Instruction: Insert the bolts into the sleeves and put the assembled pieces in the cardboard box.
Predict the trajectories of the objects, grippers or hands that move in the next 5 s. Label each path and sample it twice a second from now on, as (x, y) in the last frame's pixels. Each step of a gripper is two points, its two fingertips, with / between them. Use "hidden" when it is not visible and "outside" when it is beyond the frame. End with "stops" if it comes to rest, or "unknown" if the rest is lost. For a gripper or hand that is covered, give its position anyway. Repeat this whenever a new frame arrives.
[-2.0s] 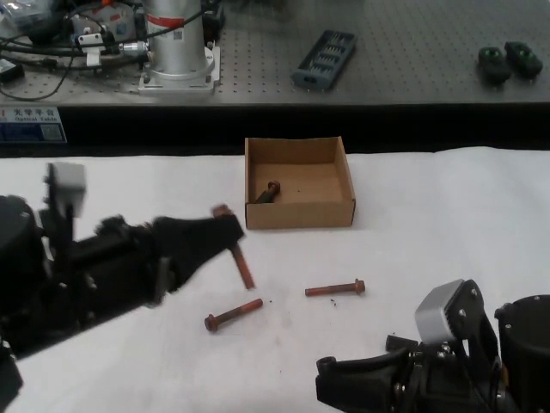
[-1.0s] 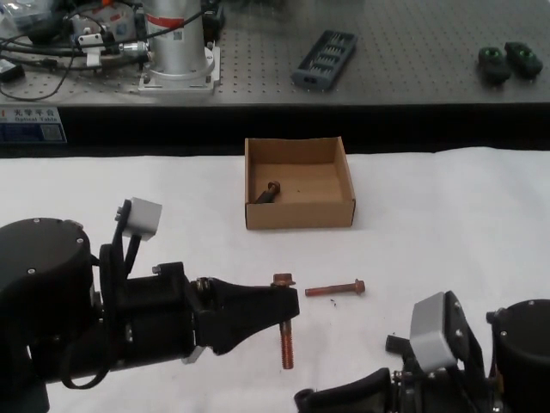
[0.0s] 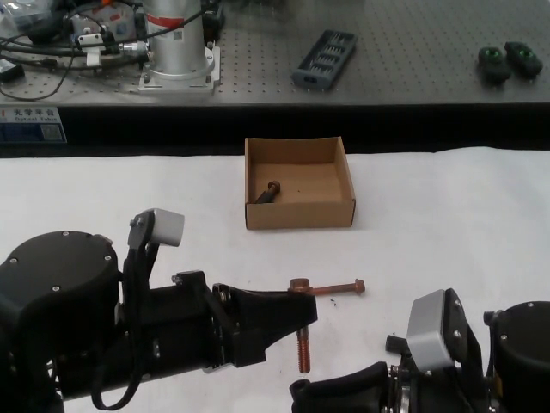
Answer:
rusty bolt: (302, 325) (300, 328) (299, 321) (302, 324) (308, 333) (316, 315) (316, 268) (310, 214) (303, 160) (310, 172) (319, 200)
black sleeve: (302, 395) (303, 379) (305, 367) (306, 357) hidden (319, 286) (315, 255) (308, 202) (300, 149) (306, 165) (314, 197)
robot's left gripper: (298, 332)/(303, 334) (295, 338)/(300, 339) (291, 328)/(296, 329) (300, 338)/(305, 340) (300, 348)/(318, 359) (253, 302)/(277, 319) (233, 287)/(258, 300) (236, 284)/(261, 296) (242, 284)/(266, 293) (244, 278)/(266, 287) (240, 288)/(264, 304)
robot's right gripper: outside/(305, 406) (301, 394)/(306, 385) (304, 380)/(310, 372) (304, 368)/(310, 361) (306, 363)/(312, 357) (315, 337)/(321, 332) (339, 189)/(346, 186) (314, 129)/(320, 129) (296, 136)/(302, 136) (315, 161)/(329, 163) (318, 183)/(336, 184)

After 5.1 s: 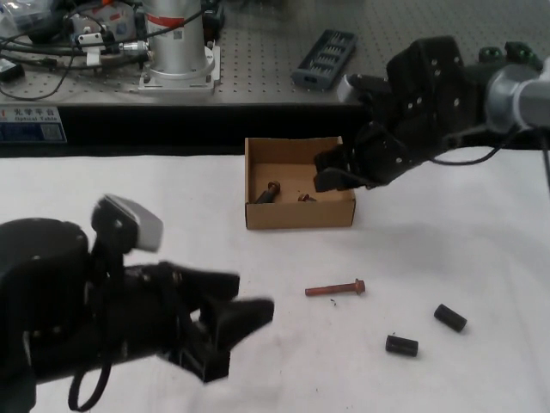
robot's left gripper: (238, 304)/(261, 322) (237, 273)/(256, 302) (280, 281)/(288, 311) (307, 294)/(310, 325) (338, 293)/(341, 323) (343, 293)/(346, 319) (342, 297)/(344, 323) (345, 295)/(346, 306) (339, 293)/(340, 311) (337, 298)/(338, 318) (336, 307)/(337, 320)
robot's right gripper: (326, 178)/(342, 178) (389, 210)/(406, 208) (441, 285)/(461, 282) (441, 323)/(460, 320) (437, 333)/(455, 329) (440, 327)/(458, 323) (452, 316)/(469, 313) (454, 317)/(464, 315) stops

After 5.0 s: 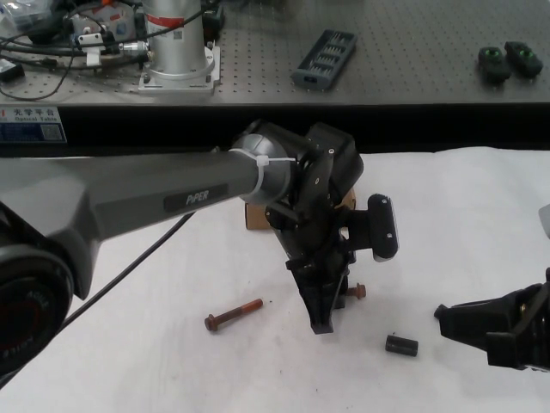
rusty bolt: (337, 293) (333, 290) (333, 291) (333, 292) (333, 294) (333, 293) (347, 247) (320, 187) (299, 159) (291, 162) (298, 159)
robot's left gripper: (336, 307)/(337, 320) (327, 305)/(327, 311) (334, 307)/(335, 319) (341, 308)/(341, 323) (345, 308)/(345, 319) (343, 308)/(343, 315) (357, 248)/(361, 254) (332, 187)/(337, 189) (300, 155)/(307, 155) (284, 191)/(290, 191) (305, 161)/(311, 160)
robot's right gripper: (451, 319)/(460, 317) (450, 320)/(459, 318) (450, 320)/(459, 318) (450, 322)/(458, 320) (447, 352)/(455, 350) (444, 350)/(452, 349) (456, 336)/(466, 335) (434, 314)/(445, 316) (431, 312)/(446, 310) (456, 312)/(474, 306) (450, 318)/(467, 311)

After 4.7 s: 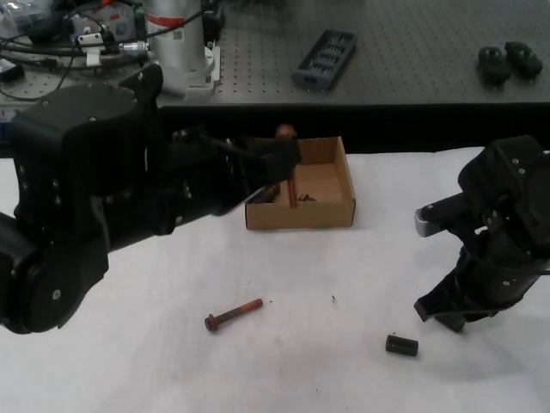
rusty bolt: (290, 166) (303, 154) (312, 147) (314, 148) (318, 149) (321, 151) (322, 151) (323, 152) (320, 151) (300, 142) (271, 178)
black sleeve: (449, 318) (446, 319) (444, 321) (445, 322) (446, 324) (447, 325) (443, 325) (440, 324) (436, 323) (417, 312) (375, 293)
robot's left gripper: (291, 175)/(297, 174) (306, 161)/(312, 159) (306, 161)/(312, 159) (309, 162)/(314, 160) (313, 165)/(319, 164) (314, 166)/(319, 164) (314, 166)/(320, 164) (316, 167)/(322, 166) (316, 167)/(322, 166) (298, 158)/(304, 157) (264, 192)/(268, 192)
robot's right gripper: (455, 320)/(473, 314) (447, 321)/(464, 314) (446, 334)/(460, 325) (453, 327)/(466, 316) (454, 338)/(467, 327) (445, 335)/(457, 324) (435, 329)/(446, 319) (443, 337)/(454, 327) (447, 336)/(454, 330) (421, 323)/(428, 318) (364, 324)/(369, 319)

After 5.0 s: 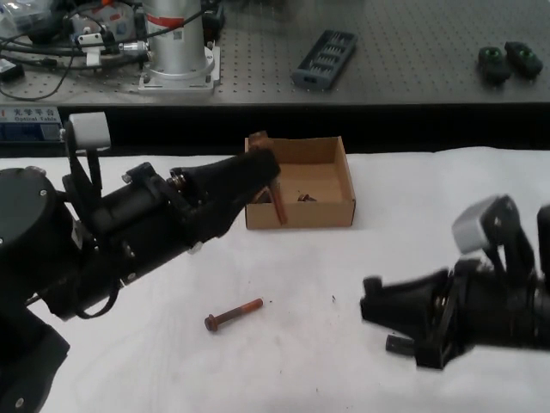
rusty bolt: (271, 178) (333, 254) (330, 293) (319, 280) (321, 282) (321, 282) (323, 303) (326, 329) (327, 260) (321, 175) (307, 149)
black sleeve: (375, 293) (329, 344) (329, 343) (329, 342) (325, 327) (325, 323) (325, 321) (325, 319) (325, 247) (319, 165) (306, 139)
robot's left gripper: (264, 192)/(268, 192) (318, 254)/(321, 254) (327, 300)/(330, 302) (315, 291)/(319, 293) (317, 293)/(321, 296) (317, 293)/(321, 296) (317, 293)/(321, 295) (314, 305)/(325, 311) (239, 253)/(264, 263) (213, 248)/(228, 256) (209, 253)/(222, 264)
robot's right gripper: (364, 324)/(369, 319) (326, 361)/(331, 354) (326, 360)/(331, 353) (326, 360)/(331, 353) (321, 343)/(327, 336) (321, 343)/(327, 336) (319, 332)/(324, 325) (319, 331)/(324, 325) (331, 302)/(337, 297) (319, 176)/(325, 174) (298, 145)/(304, 145)

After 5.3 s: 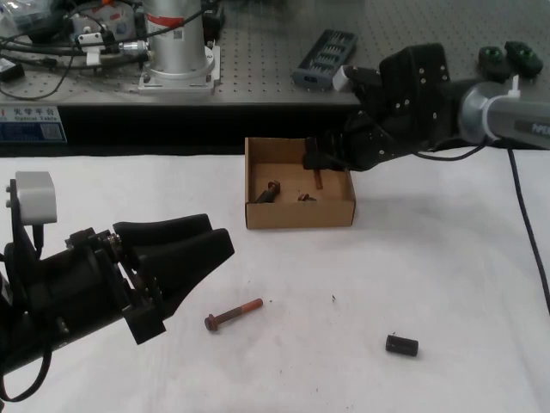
rusty bolt: (315, 163) (319, 181) (321, 188) (321, 188) (321, 188) hidden hidden hidden hidden hidden hidden
black sleeve: (313, 152) (314, 176) hidden (315, 185) (315, 185) hidden hidden hidden hidden hidden hidden
rusty bolt: (234, 315) (234, 315) (234, 315) (234, 315) (234, 315) (230, 318) (227, 322) (233, 332) (237, 341) (238, 346) (240, 350)
robot's left gripper: (210, 255)/(223, 266) (208, 266)/(223, 279) (124, 213)/(146, 210) (54, 190)/(76, 179) (48, 201)/(70, 190) (13, 210)/(40, 198) (0, 215)/(29, 205) outside/(4, 187) outside/(5, 190) outside/(8, 198) outside/(8, 198)
robot's right gripper: (309, 162)/(322, 163) (325, 197)/(342, 193) (271, 240)/(279, 228) (207, 285)/(209, 265) (225, 289)/(223, 268) (241, 325)/(239, 305) (228, 333)/(226, 313) (246, 342)/(244, 330) (246, 349)/(244, 336) (240, 355)/(237, 342) (232, 361)/(230, 351)

